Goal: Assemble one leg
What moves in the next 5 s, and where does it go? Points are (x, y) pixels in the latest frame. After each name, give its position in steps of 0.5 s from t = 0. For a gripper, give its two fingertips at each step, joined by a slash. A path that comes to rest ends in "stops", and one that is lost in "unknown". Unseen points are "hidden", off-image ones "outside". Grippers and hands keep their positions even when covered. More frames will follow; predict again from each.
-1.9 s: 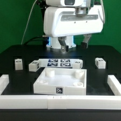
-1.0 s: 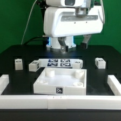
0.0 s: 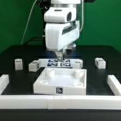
white square tabletop: (62, 81) (62, 81) (62, 81) (61, 81) (61, 82) (60, 82) (60, 82) (65, 83) (71, 84) (85, 85) (88, 87)
gripper: (61, 60)/(68, 55) (59, 64)/(62, 58) (61, 69)/(64, 62) (62, 76)/(64, 68) (62, 77)/(65, 71) (63, 74)/(63, 74) (63, 74)/(63, 74) (65, 76)/(65, 75) (66, 76)/(66, 75) (77, 77)/(77, 76) (82, 78)/(82, 78)

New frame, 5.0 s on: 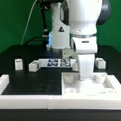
gripper: (82, 78)/(82, 78) (82, 79)/(81, 77) (82, 82)/(80, 74) (82, 82)/(80, 73) (83, 65)/(84, 59) (80, 65)/(86, 60) (78, 64)/(91, 60) (85, 60)/(100, 58) (91, 59)/(106, 57) (95, 59)/(109, 57) (95, 59)/(109, 57)

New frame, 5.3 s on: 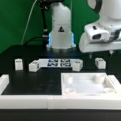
white table leg with tags: (100, 63) (100, 63) (100, 63) (100, 63) (101, 63) (100, 60) (98, 55) (99, 53) (100, 52) (101, 52) (102, 53)
gripper: (94, 58)/(108, 56) (94, 57)/(108, 56) (94, 61)/(107, 59) (94, 62)/(106, 61) (97, 62)/(103, 61) (97, 61)/(103, 61) (94, 53)/(101, 53) (96, 56)/(102, 55) (96, 53)/(102, 52) (95, 54)/(102, 53) (97, 54)/(105, 53)

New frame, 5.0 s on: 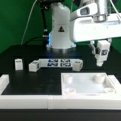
white table leg with tags: (102, 53) (106, 61) (108, 64) (109, 67) (111, 70) (110, 73) (110, 76) (111, 79) (110, 79) (108, 79) (108, 79)
gripper: (97, 54)/(105, 53) (101, 63)/(109, 61) (101, 63)/(109, 61) (104, 70)/(112, 68) (104, 72)/(113, 70) (103, 74)/(112, 72) (105, 76)/(113, 74) (105, 81)/(114, 79) (105, 81)/(114, 79) (100, 82)/(118, 78) (100, 78)/(119, 74)

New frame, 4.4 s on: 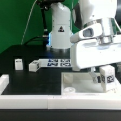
gripper: (100, 82)/(118, 78) (100, 81)/(119, 77) (100, 77)/(119, 73) (101, 75)/(120, 69) (95, 75)/(116, 70) (100, 74)/(113, 71) (102, 74)/(112, 72) (104, 72)/(115, 73) (106, 72)/(115, 74) (109, 70)/(115, 74) (105, 69)/outside

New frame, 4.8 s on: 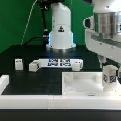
gripper: (107, 69)/(118, 75) (102, 70)/outside (101, 73)/outside (102, 74)/outside (105, 74)/(116, 73) (104, 74)/(114, 75) (105, 74)/(114, 76) (106, 74)/(114, 77) (100, 74)/outside (98, 77)/outside (101, 78)/(118, 75)

